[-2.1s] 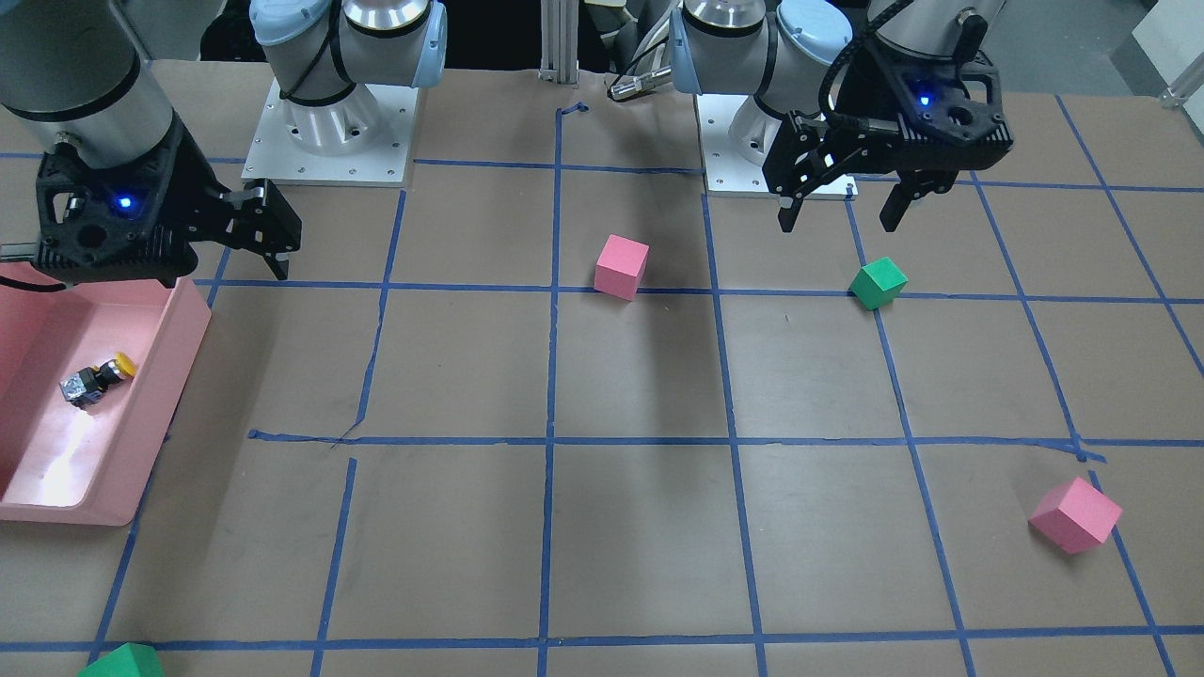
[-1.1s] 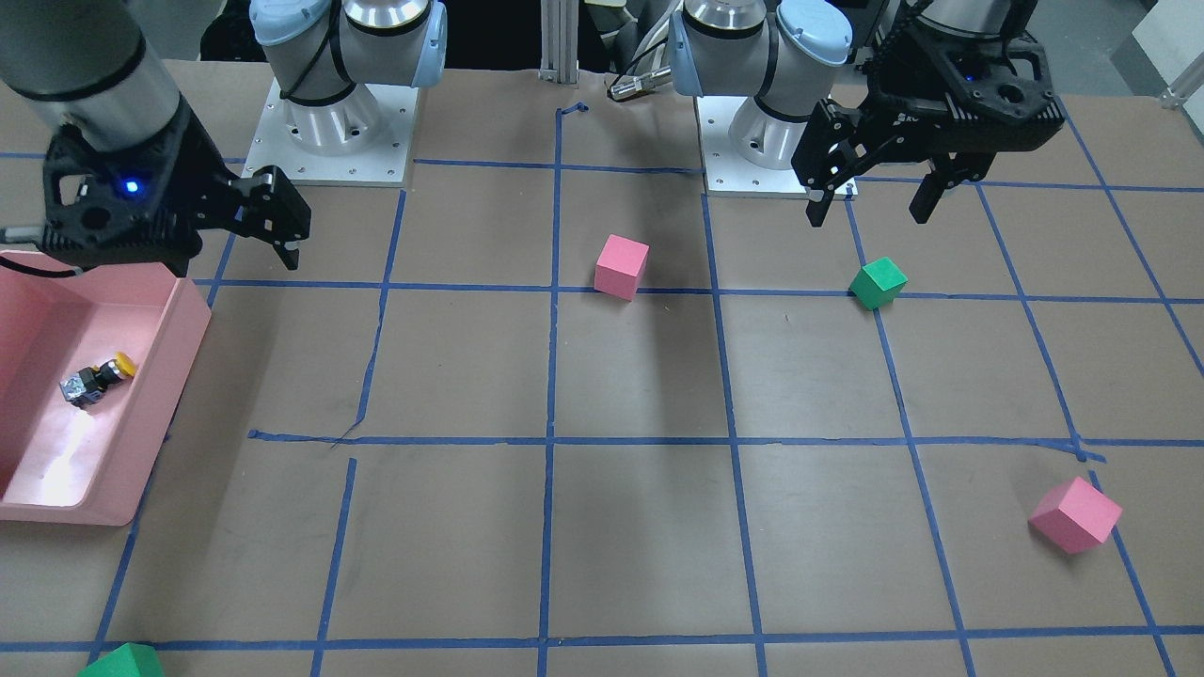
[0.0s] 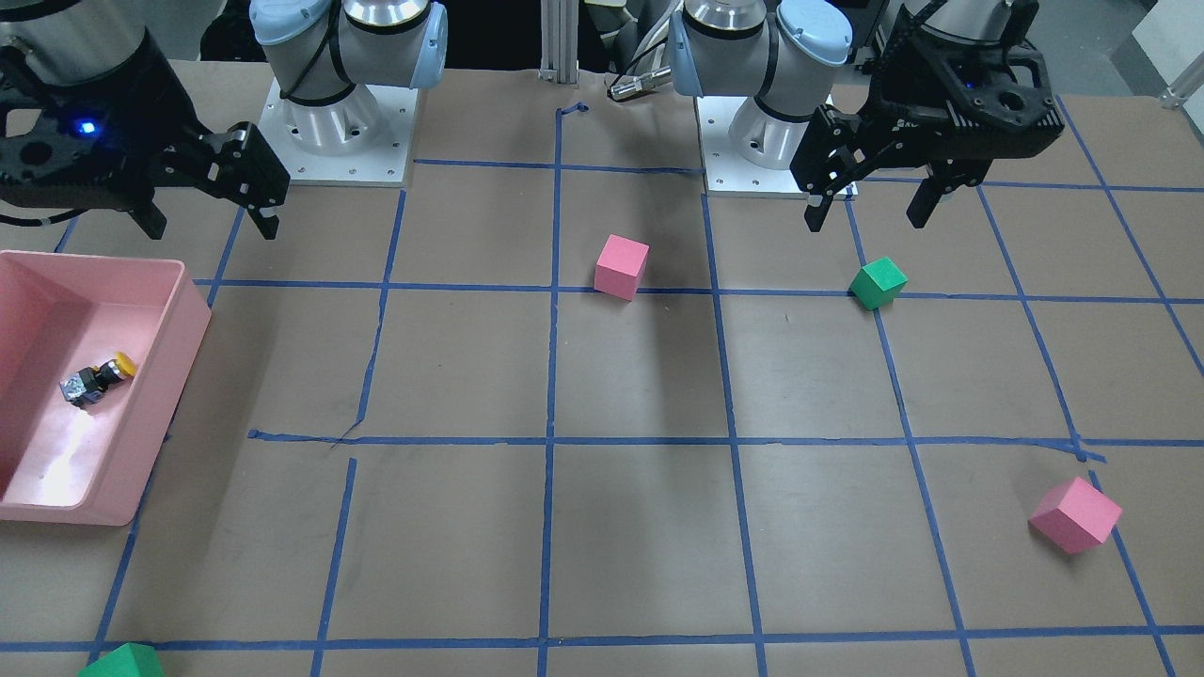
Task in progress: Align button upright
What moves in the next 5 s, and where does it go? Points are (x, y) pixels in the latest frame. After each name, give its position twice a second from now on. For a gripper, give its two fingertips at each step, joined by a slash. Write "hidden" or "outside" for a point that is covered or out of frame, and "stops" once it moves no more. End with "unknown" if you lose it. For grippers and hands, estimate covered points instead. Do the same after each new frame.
yellow-capped black push button: (98, 380) (98, 380) (98, 380) (98, 380) (98, 380) (98, 380) (98, 380) (98, 380) (99, 381) (92, 381) (57, 377)
robot's left gripper: (915, 216)/(815, 225) (917, 219)/(817, 228) (919, 220)/(818, 228) (918, 223)/(818, 232) (923, 234)/(822, 242) (922, 235)/(821, 242) (915, 245)/(813, 243) (907, 233)/(806, 230) (901, 220)/(802, 217) (899, 224)/(800, 221) (877, 234)/(778, 229)
robot's right gripper: (273, 232)/(169, 232) (225, 259)/(130, 240) (121, 306)/(43, 268) (34, 358)/outside (61, 396)/(29, 338) (90, 414)/(68, 353) (99, 402)/(79, 341) (116, 412)/(96, 353) (128, 410)/(109, 353) (123, 396)/(114, 368) (95, 393)/(90, 373)

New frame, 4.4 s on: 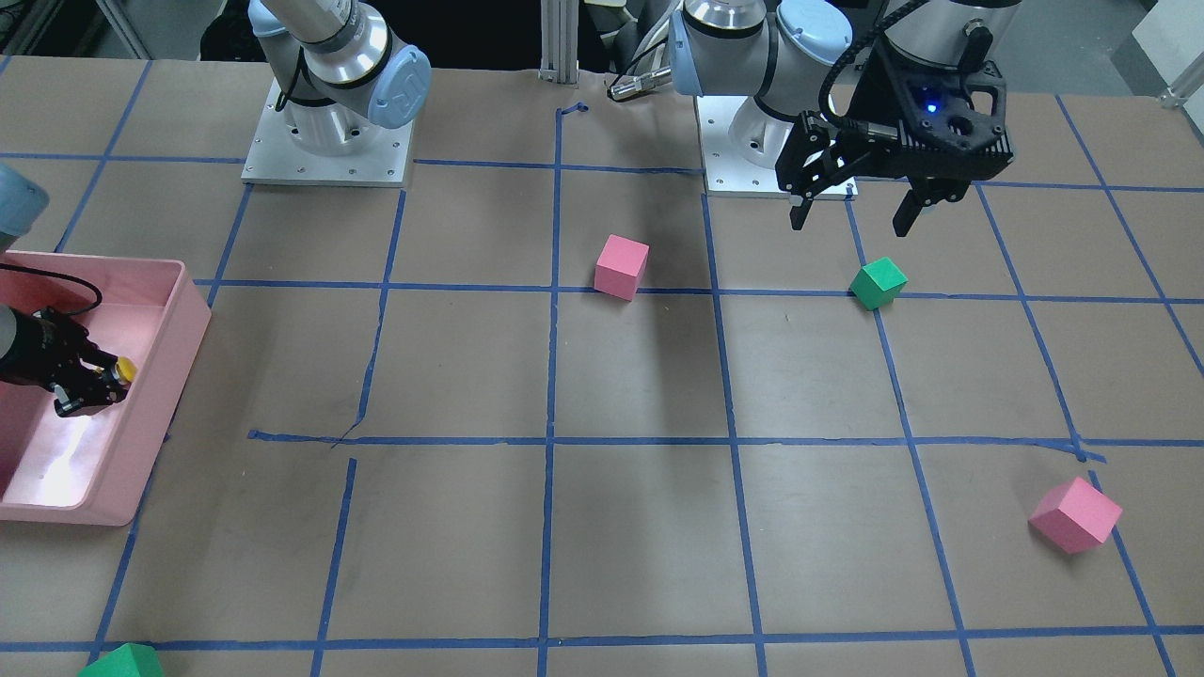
yellow-capped black push button: (100, 382) (65, 378) (30, 374) (57, 389) (139, 420) (194, 440) hidden hidden hidden hidden (579, 493)
robot's left gripper: (899, 222)/(800, 219) (884, 233)/(786, 228) (871, 235)/(771, 230) (873, 234)/(774, 229) (876, 231)/(776, 226) stops
robot's right gripper: (124, 401)/(111, 362) (104, 394)/(98, 374) (51, 386)/(46, 365) (26, 380)/(20, 358) (149, 414)/(132, 397) (344, 430)/(318, 424) (484, 460)/(458, 463) (541, 464)/(517, 468) (561, 471)/(538, 475) (582, 471)/(559, 475) (599, 470)/(550, 481)

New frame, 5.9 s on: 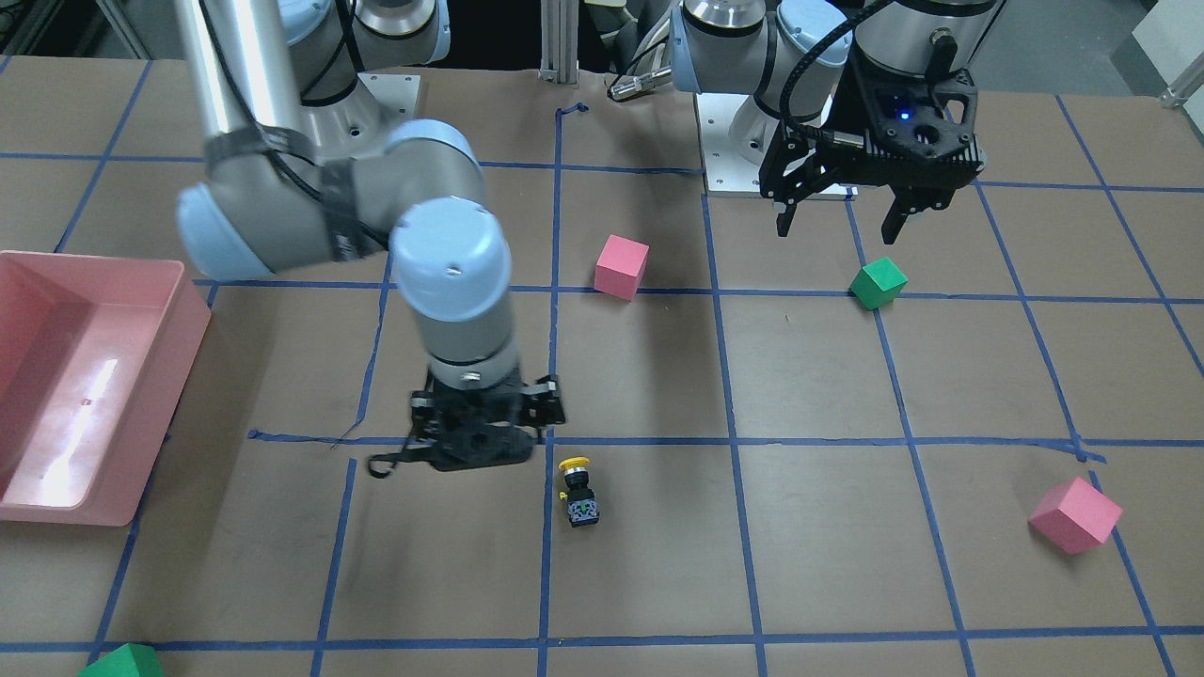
yellow-capped black push button: (579, 493) (579, 493) (579, 493) (579, 493) (579, 493) (579, 493) (578, 493) (582, 486) (588, 475) (594, 465) (580, 452)
robot's left gripper: (879, 239)/(780, 234) (814, 282)/(725, 278) (714, 335)/(637, 340) (659, 368)/(593, 380) (625, 406)/(567, 416) (613, 428)/(559, 435) (602, 445)/(555, 450) (595, 449)/(561, 452) (606, 464)/(576, 465) (609, 434)/(578, 438) (592, 387)/(565, 397)
robot's right gripper: (465, 421)/(383, 425) (335, 373)/(247, 367) (277, 353)/(181, 344) (259, 361)/(154, 360) (253, 359)/(148, 356) (260, 352)/(158, 346) (286, 336)/(186, 332) (317, 326)/(216, 326) (324, 315)/(225, 315) (330, 304)/(235, 303) (340, 294)/(246, 294)

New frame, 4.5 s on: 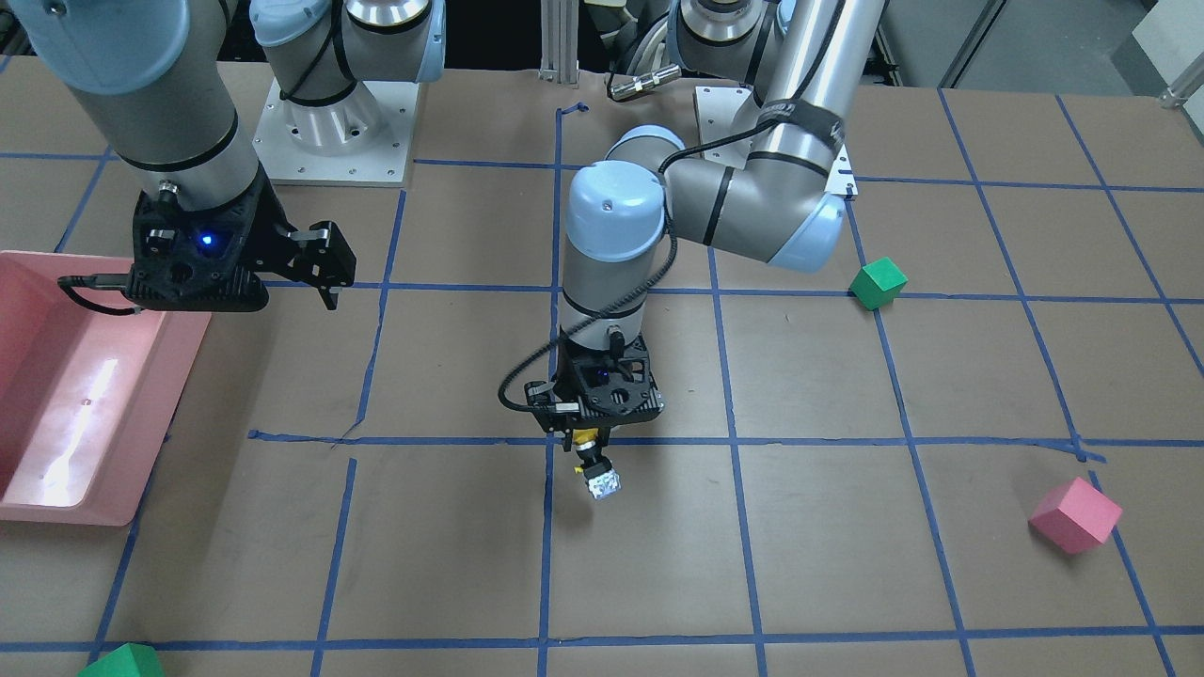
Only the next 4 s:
yellow-capped black push button: (595, 464) (579, 451) (564, 437) (556, 432) stops
robot's left gripper: (608, 430)/(578, 435) (590, 386)/(564, 396) (582, 394)/(562, 411) (570, 398)/(552, 417) (579, 395)/(548, 433) (616, 378)/(559, 424) (727, 303)/(640, 315) (796, 262)/(699, 267) (796, 271)/(701, 277)

